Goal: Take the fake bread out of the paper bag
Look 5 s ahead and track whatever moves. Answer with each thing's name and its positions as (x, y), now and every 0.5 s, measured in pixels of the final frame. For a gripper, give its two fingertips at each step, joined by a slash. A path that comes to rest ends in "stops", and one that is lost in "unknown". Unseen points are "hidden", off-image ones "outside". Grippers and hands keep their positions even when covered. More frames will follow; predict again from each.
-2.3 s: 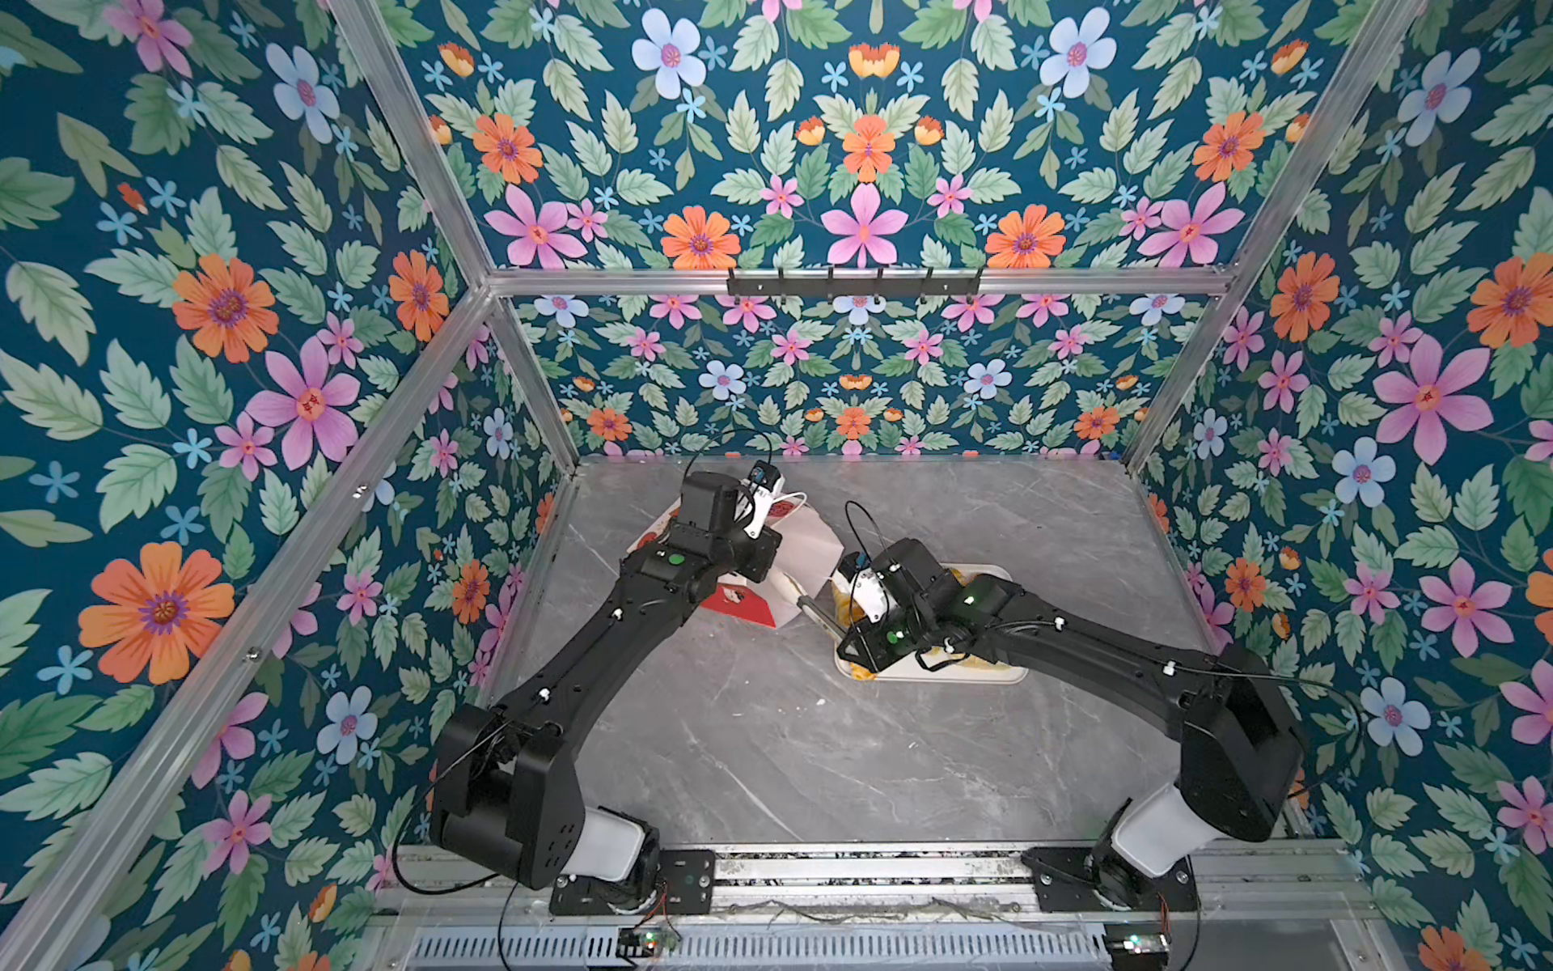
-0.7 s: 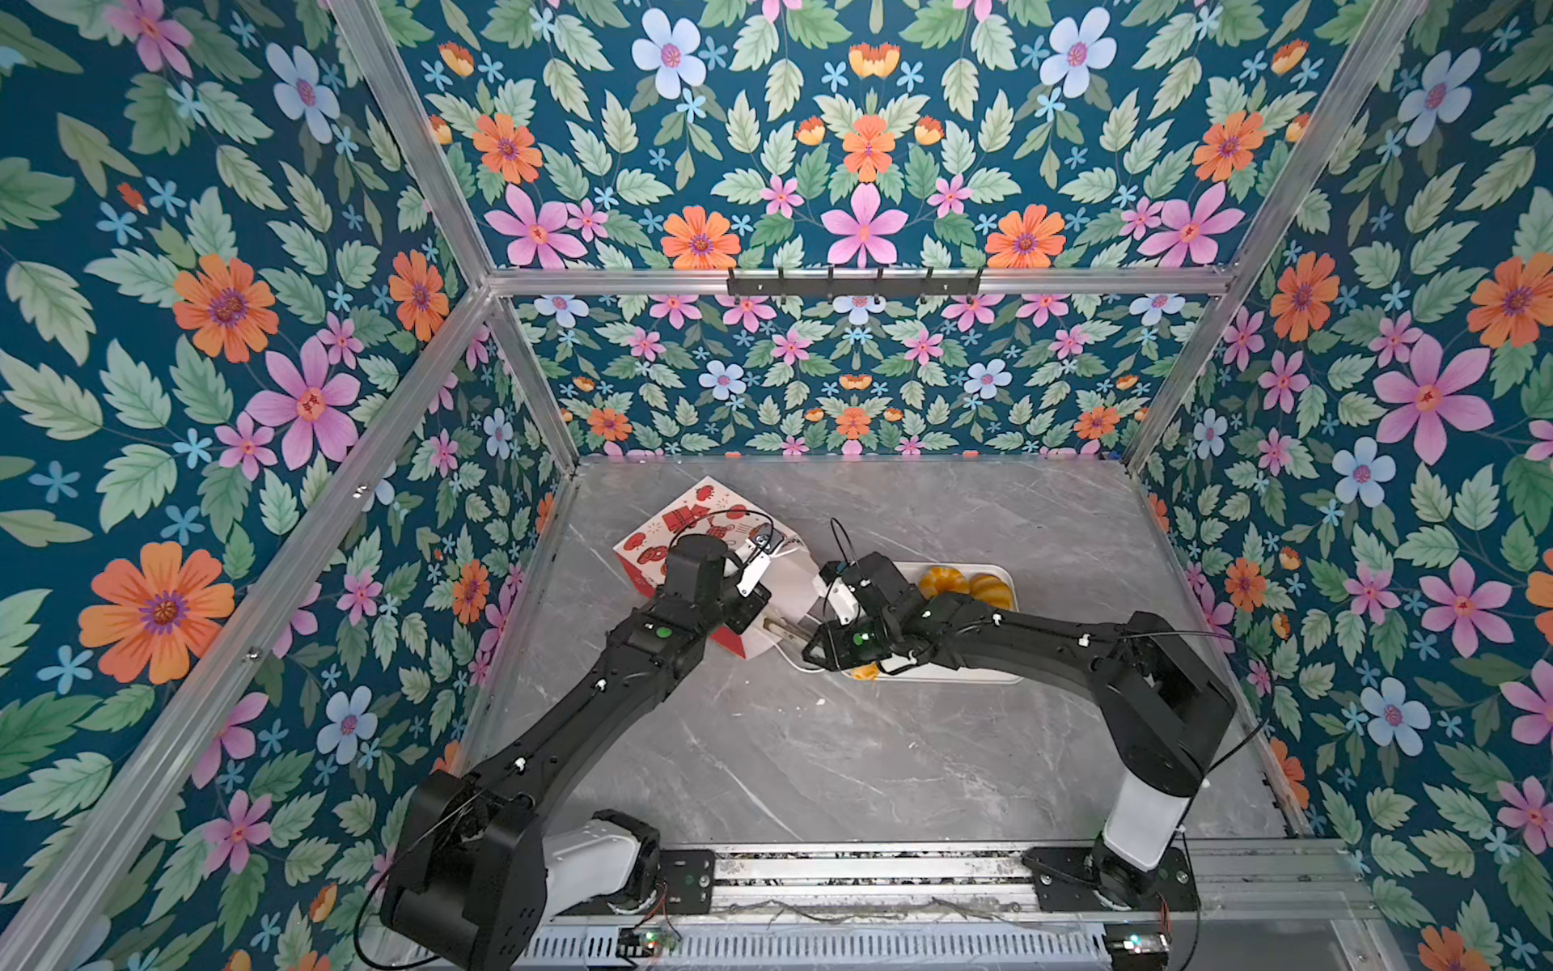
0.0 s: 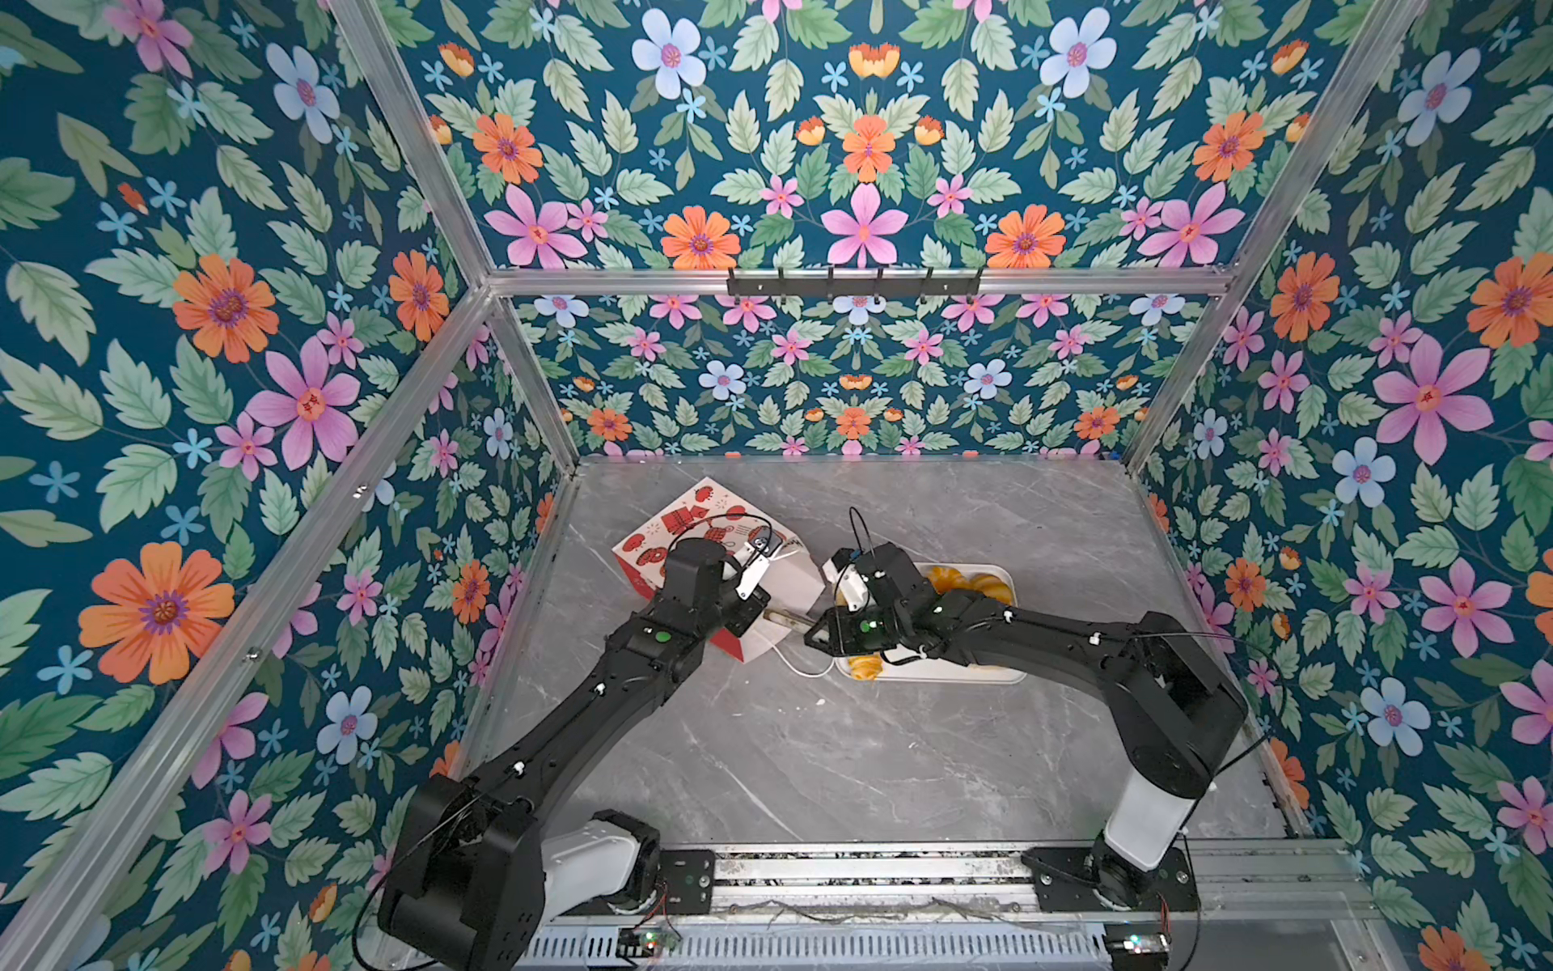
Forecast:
metal tongs with white tips: (793, 624) (806, 617) (795, 612) (783, 610) (796, 614) (837, 620) (858, 624) (855, 621) stops
right gripper: (801, 638)/(811, 621) (806, 629)/(815, 612) (797, 625)/(807, 608) (789, 622)/(799, 606) (802, 626)/(811, 611) (840, 634)/(849, 619) (860, 640)/(871, 623) stops

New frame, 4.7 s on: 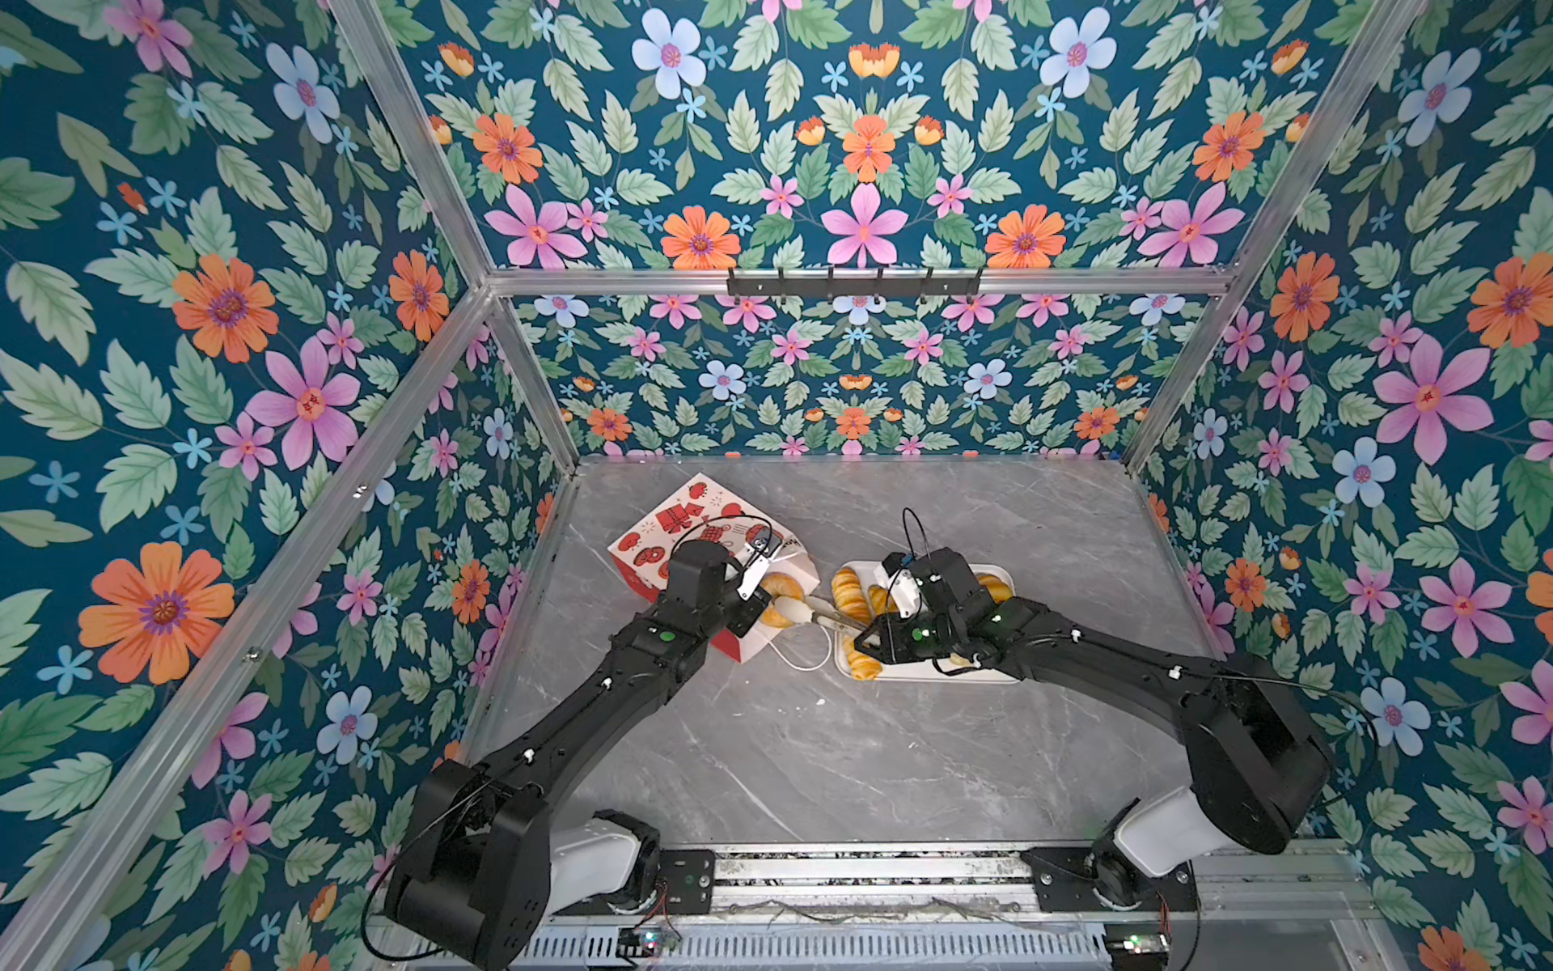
metal tongs with white tips: (842, 621) (845, 621) (860, 626) (863, 629) (853, 629) (868, 624) (911, 637) (957, 659) (981, 671) (969, 669) (958, 666)
ring-shaped fake bread: (779, 602) (777, 604) (785, 613) (786, 620) (775, 622) (785, 617) (829, 618) (881, 640) (908, 652) (897, 648) (885, 645)
right gripper: (849, 638)/(859, 619) (853, 637)/(863, 619) (866, 640)/(875, 623) (866, 646)/(876, 626) (859, 644)/(869, 625) (878, 639)/(888, 622) (925, 655)/(935, 640) (972, 681)/(983, 665) (995, 695)/(1007, 678) (983, 692)/(995, 675) (971, 688)/(983, 671)

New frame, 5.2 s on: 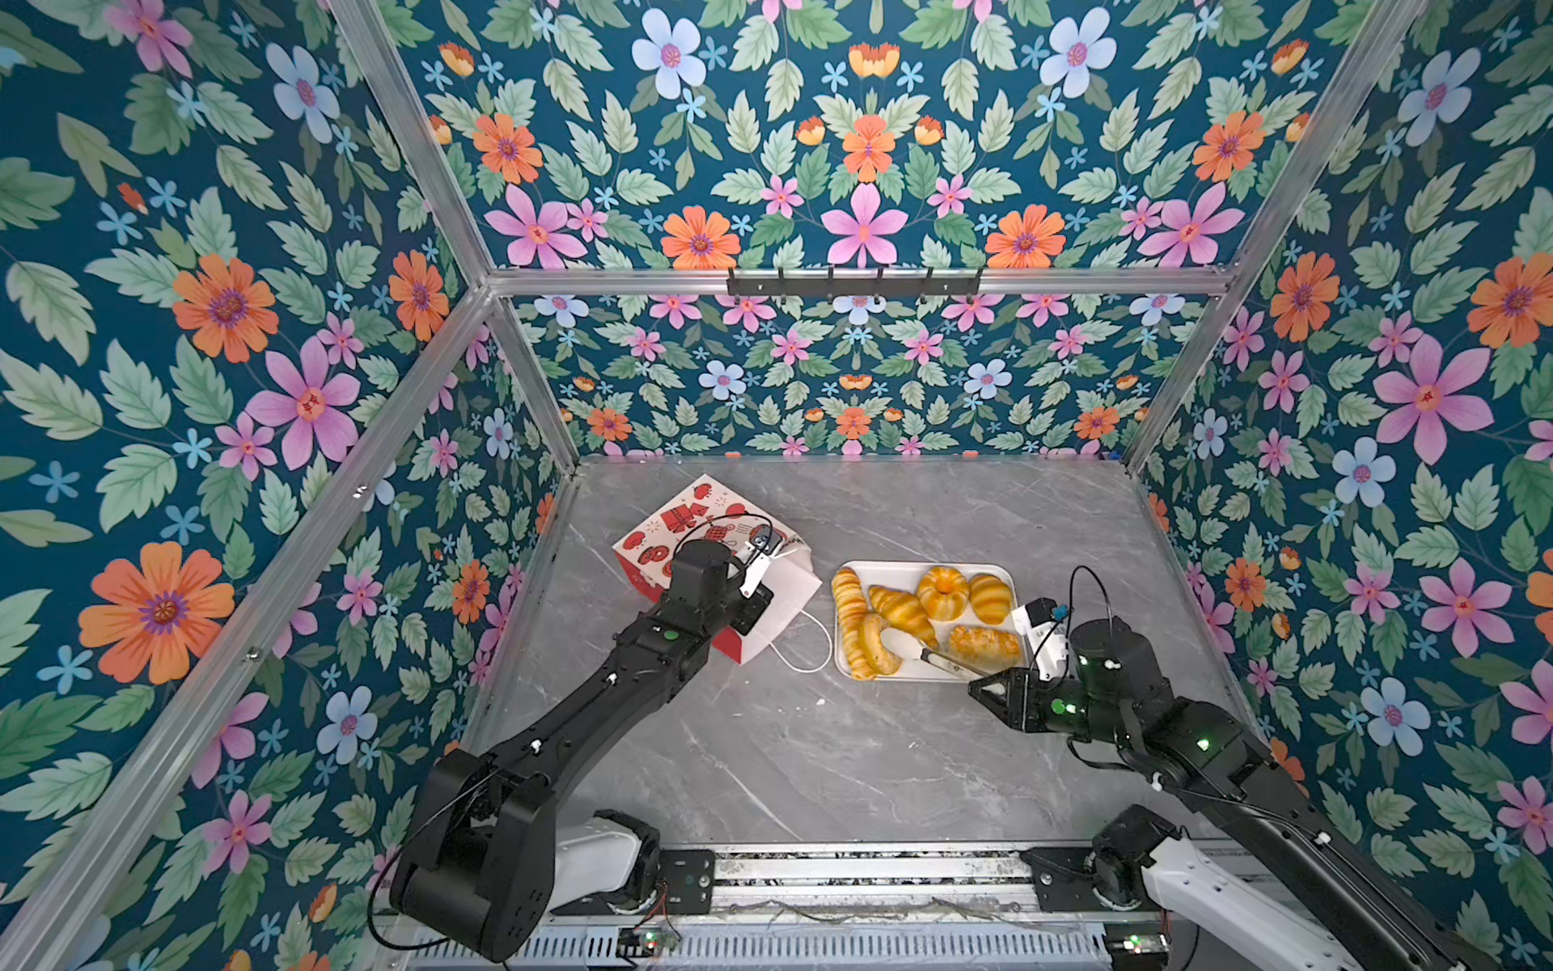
metal tongs with white tips: (954, 665) (947, 669) (939, 661) (928, 653) (933, 653) (989, 648) (1058, 642) (1093, 637) stops
right gripper: (966, 687)/(978, 670) (962, 686)/(972, 668) (953, 678)/(963, 658) (942, 670)/(952, 650) (946, 670)/(955, 648) (990, 664)/(1006, 647) (1045, 657)/(1069, 646) (1071, 654)/(1102, 651) (1056, 654)/(1094, 661) stops

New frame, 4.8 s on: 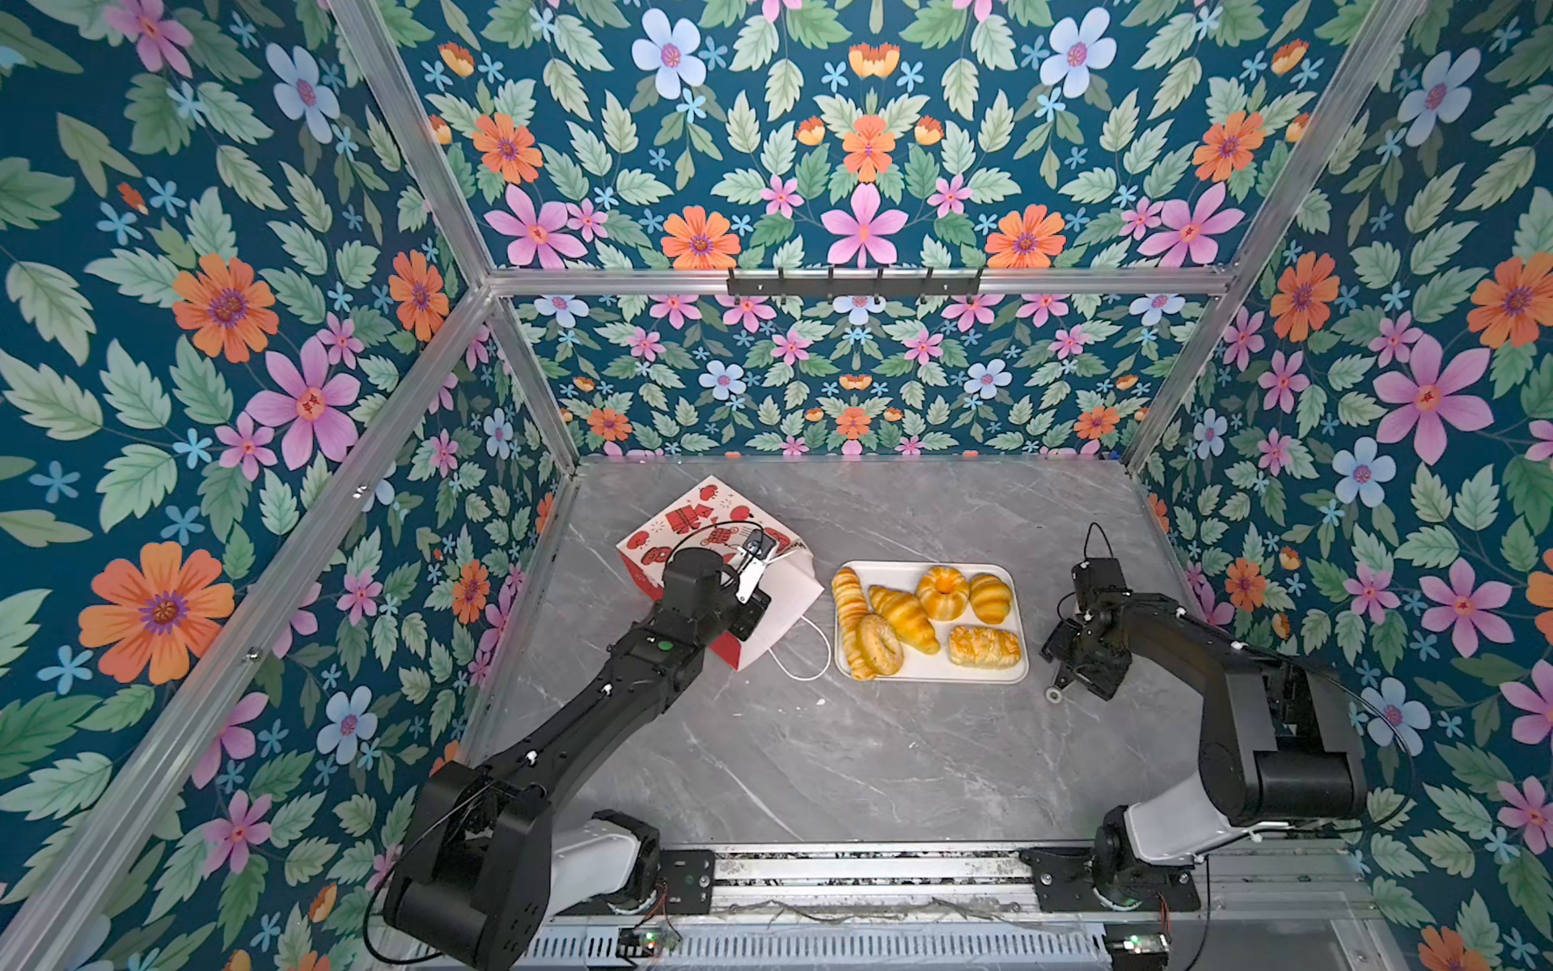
metal tongs with white tips: (1080, 638) (1086, 636) (1092, 634) (961, 658) (946, 672) stops
right gripper: (1046, 653)/(1092, 665) (1059, 652)/(1097, 663) (1073, 651)/(1102, 660) (956, 682)/(980, 672) (946, 694)/(968, 680) stops

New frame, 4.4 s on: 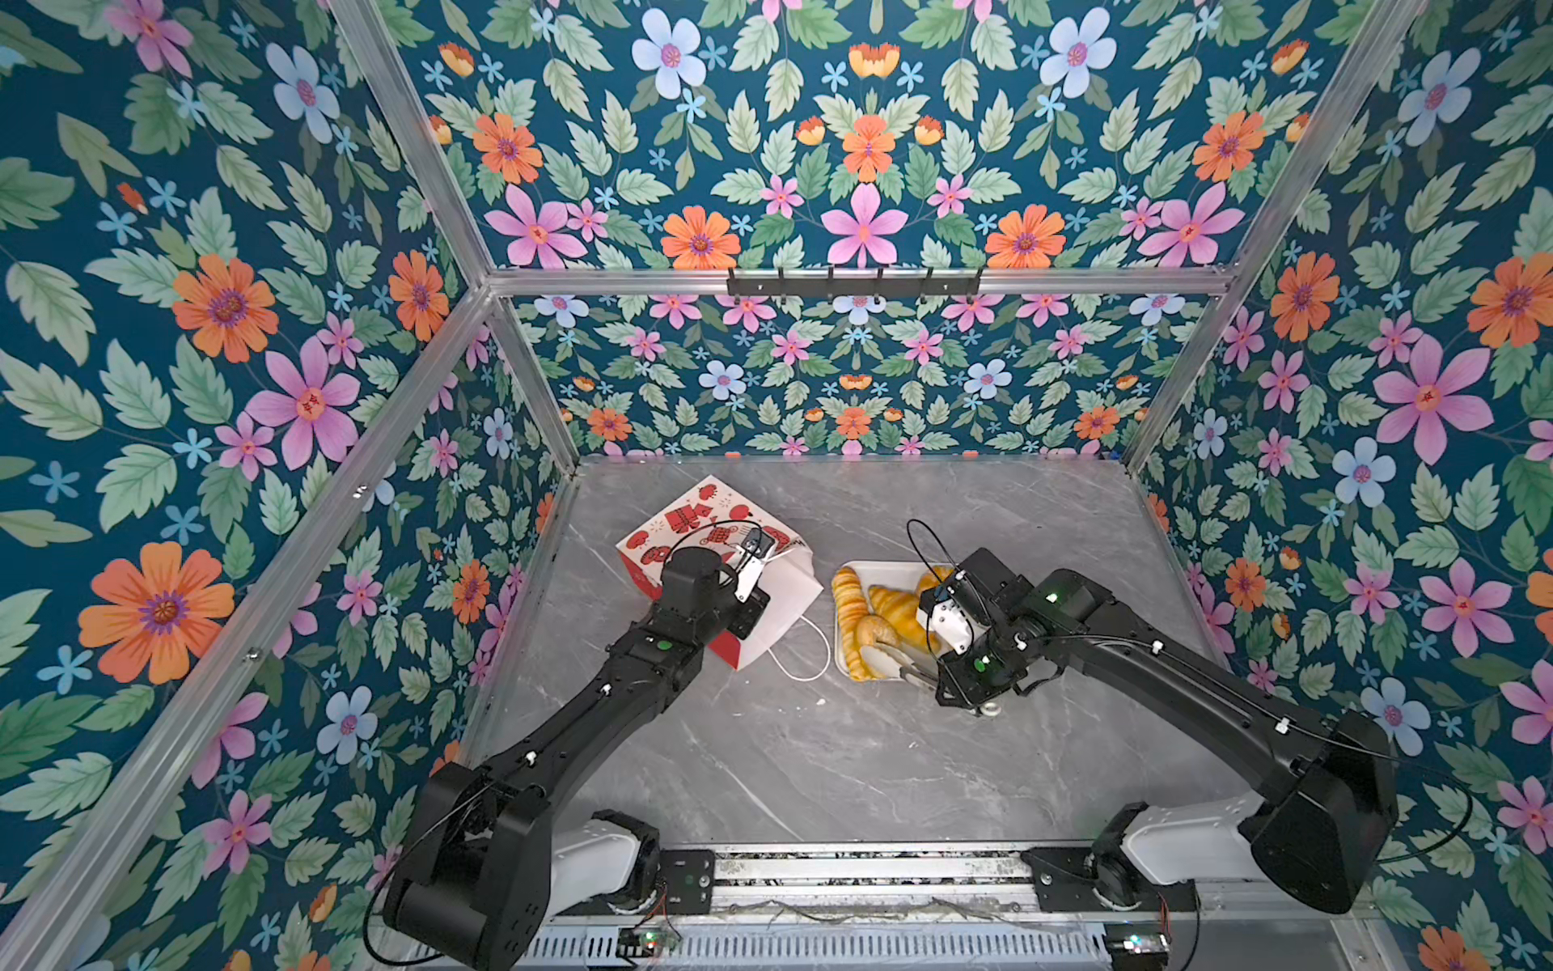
metal tongs with white tips: (929, 677) (936, 678) (944, 679) (946, 678) (942, 667) (883, 638) (808, 608) (778, 600) (763, 598) (759, 598) (786, 607)
ring-shaped fake bread: (876, 643) (889, 643) (902, 643) stops
right gripper: (934, 694)/(949, 677) (940, 695)/(955, 678) (946, 696)/(961, 679) (949, 697)/(963, 677) (947, 688)/(961, 668) (891, 659)/(905, 642) (806, 623)/(820, 606) (781, 617)/(794, 598) (768, 615)/(781, 596) (763, 616)/(777, 598) (789, 625)/(801, 609)

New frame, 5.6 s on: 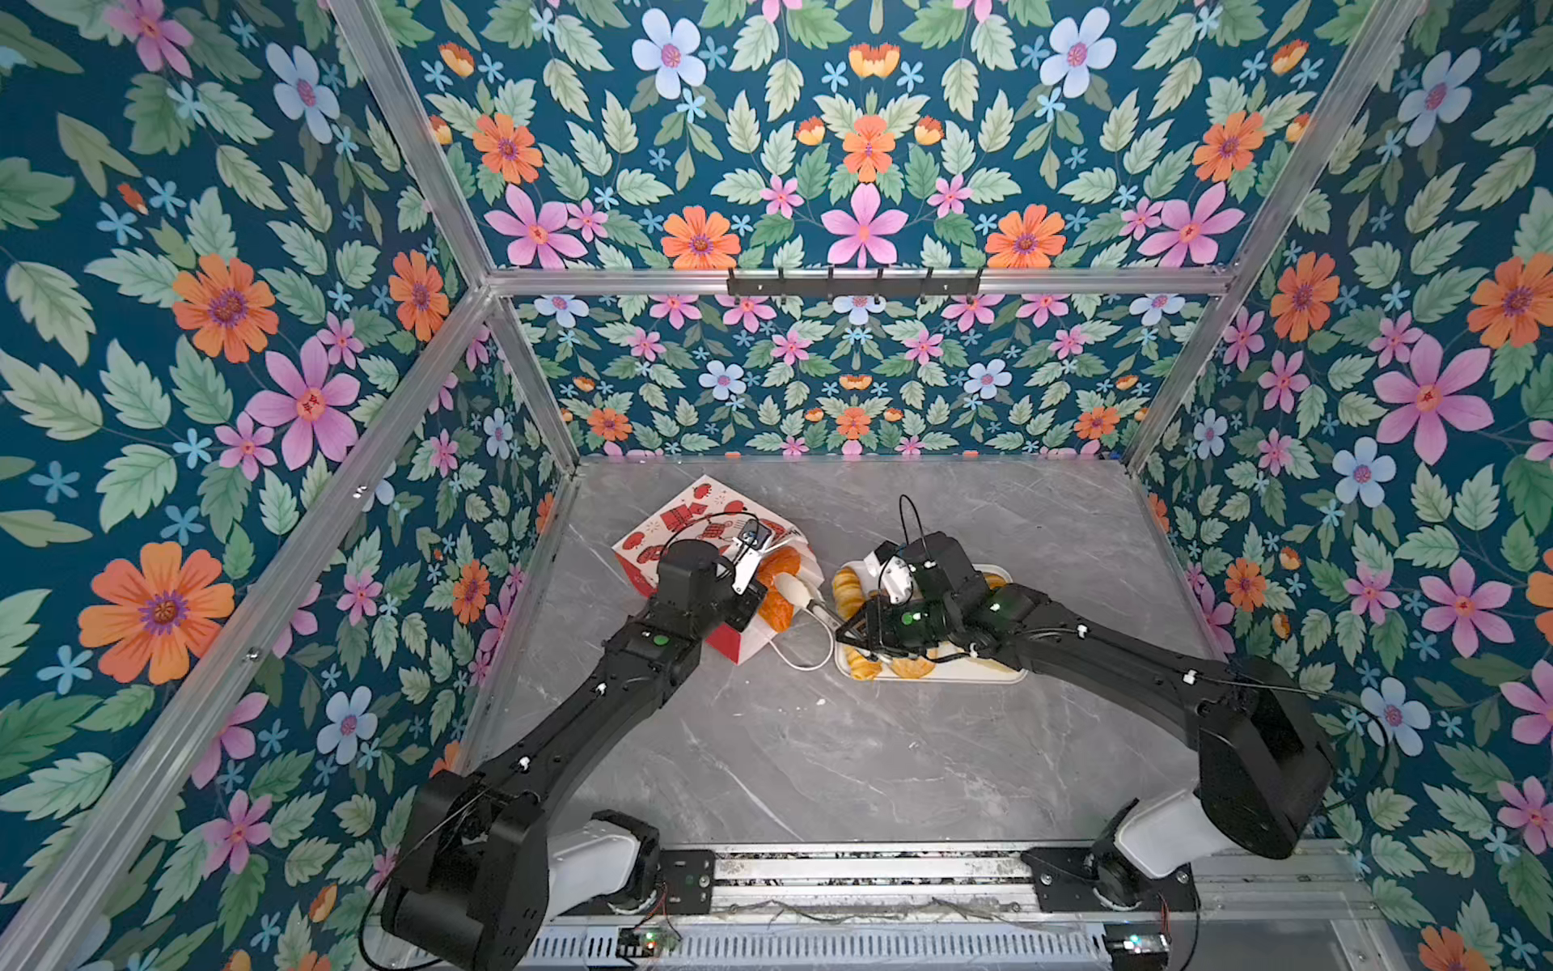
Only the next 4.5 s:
red and white paper bag: (716, 563) (713, 563) (713, 563) (713, 563) (718, 559) (738, 539) (759, 519) (778, 517) (793, 533) (801, 532)
metal tongs with white tips: (830, 624) (888, 636) (978, 636) (994, 641) (1012, 645) (1039, 643) (1066, 640) stops
triangular orange fake pastry: (774, 587) (830, 600) (934, 592) (946, 598) (956, 602) stops
left gripper: (752, 561)/(760, 568) (750, 561)/(757, 568) (750, 561)/(757, 568) (750, 561)/(757, 568) (749, 555)/(756, 562) (746, 523)/(753, 531) (742, 492)/(750, 499) (746, 482)/(753, 490) (757, 498)/(764, 505) (762, 498)/(769, 505)
right gripper: (832, 638)/(844, 624) (893, 658)/(905, 643) (978, 655)/(993, 643) (990, 662)/(1010, 646) (1005, 666)/(1029, 648) (1030, 659)/(1056, 647) (1055, 652)/(1083, 646) (1066, 645)/(1096, 650) stops

